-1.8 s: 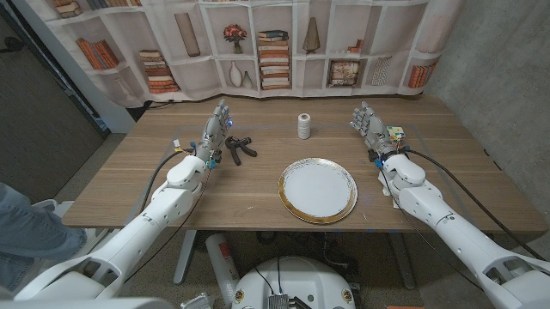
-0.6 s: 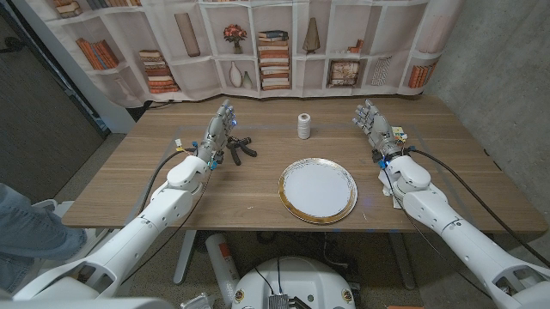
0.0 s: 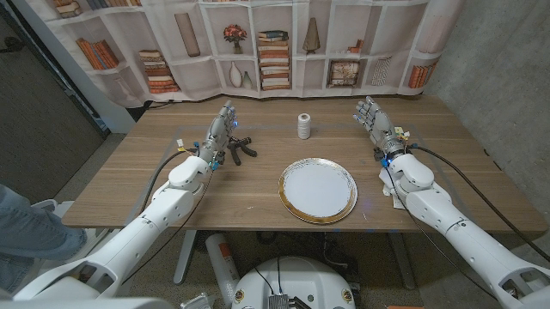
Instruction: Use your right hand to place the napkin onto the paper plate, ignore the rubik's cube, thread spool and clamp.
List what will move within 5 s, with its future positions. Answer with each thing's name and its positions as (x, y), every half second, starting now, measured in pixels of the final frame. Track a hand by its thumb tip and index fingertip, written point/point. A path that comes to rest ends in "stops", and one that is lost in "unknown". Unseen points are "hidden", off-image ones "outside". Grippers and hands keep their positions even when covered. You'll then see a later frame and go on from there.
right robot hand: (370, 104)/(369, 97) (372, 103)/(370, 95) (373, 101)/(372, 93) (375, 99)/(374, 91) (376, 96)/(376, 88) (379, 92)/(379, 84) (383, 90)/(382, 82) (387, 90)/(387, 82) (392, 92)/(392, 85) (395, 96)/(394, 88) (397, 100)/(396, 93)

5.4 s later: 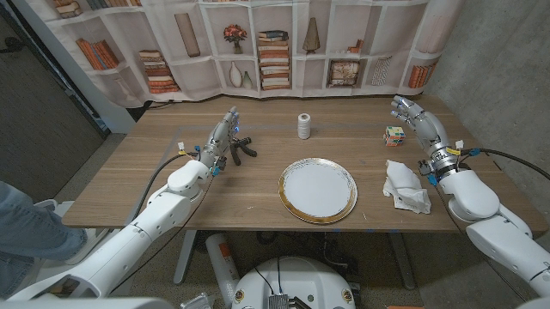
right robot hand: (398, 104)/(396, 97) (400, 107)/(398, 100) (402, 110)/(401, 104) (403, 114)/(403, 107) (403, 117)/(403, 111) (402, 121)/(404, 113) (401, 125)/(405, 115) (400, 128)/(406, 116) (398, 133)/(407, 119) (394, 140)/(405, 124) (391, 146)/(403, 129)

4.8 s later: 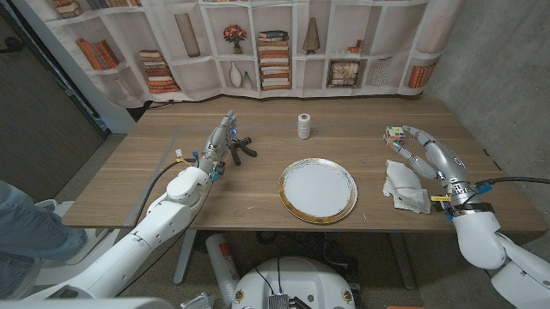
right robot hand: (392, 144)/(404, 128) (388, 149)/(401, 132) (386, 154)/(399, 135) (383, 158)/(398, 138) (381, 162)/(398, 142) (381, 166)/(396, 146) (381, 171)/(394, 150) (381, 175)/(396, 155) (382, 180)/(398, 160) (384, 184)/(400, 164) (385, 188)/(402, 169)

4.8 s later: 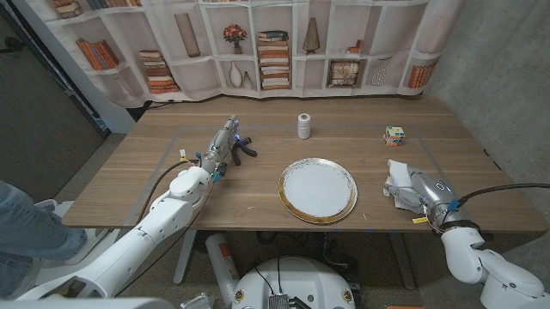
white crumpled napkin: (406, 188) (406, 188) (405, 189) (405, 190) (402, 190) (400, 190) (401, 187) (401, 184) (400, 180) (398, 177) (395, 174)
right robot hand: (385, 187)/(401, 167) (386, 190)/(402, 173) (389, 191)/(401, 178) (391, 188)/(399, 179) (390, 186)/(396, 179) (390, 185)/(394, 179) (391, 183)/(395, 176) (392, 179)/(395, 173) (391, 176)/(394, 169) (389, 173)/(393, 166) (387, 170)/(390, 163)

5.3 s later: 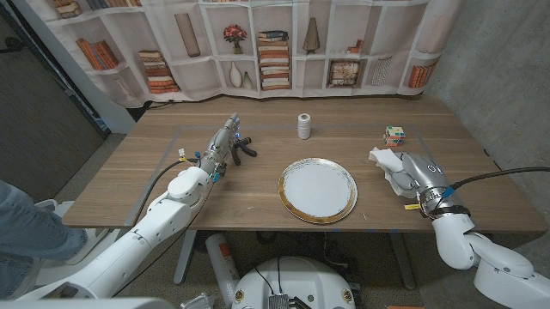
white crumpled napkin: (393, 172) (387, 166) (381, 161) (375, 156) (369, 153) (363, 152) (357, 153) (351, 154) (345, 156) (339, 158) (334, 159)
right robot hand: (385, 167)/(388, 160) (379, 163)/(382, 156) (374, 158)/(377, 151) (369, 154)/(371, 146) (363, 152)/(365, 144) (357, 151)/(359, 144) (351, 153)/(353, 145) (346, 154)/(347, 147) (341, 157)/(342, 148) (335, 159)/(336, 150) (330, 160)/(332, 152)

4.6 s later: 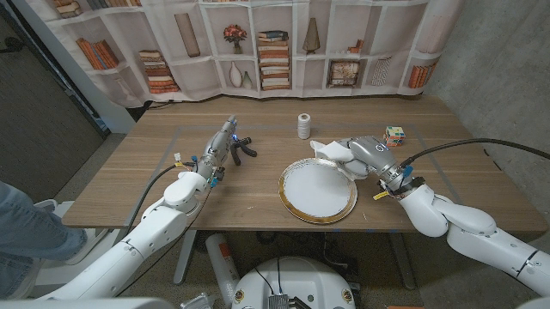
white crumpled napkin: (339, 158) (333, 160) (330, 162) (327, 165) (325, 168) (323, 171) (321, 174) (319, 175) stops
right robot hand: (334, 159)/(335, 150) (329, 160)/(331, 152) (326, 163)/(327, 154) (323, 167)/(323, 157) (321, 170)/(321, 160) (319, 173)/(319, 163) (317, 176)/(316, 165) (315, 178)/(314, 167) (314, 179)/(311, 166) (314, 181)/(309, 165) (315, 184)/(311, 167)

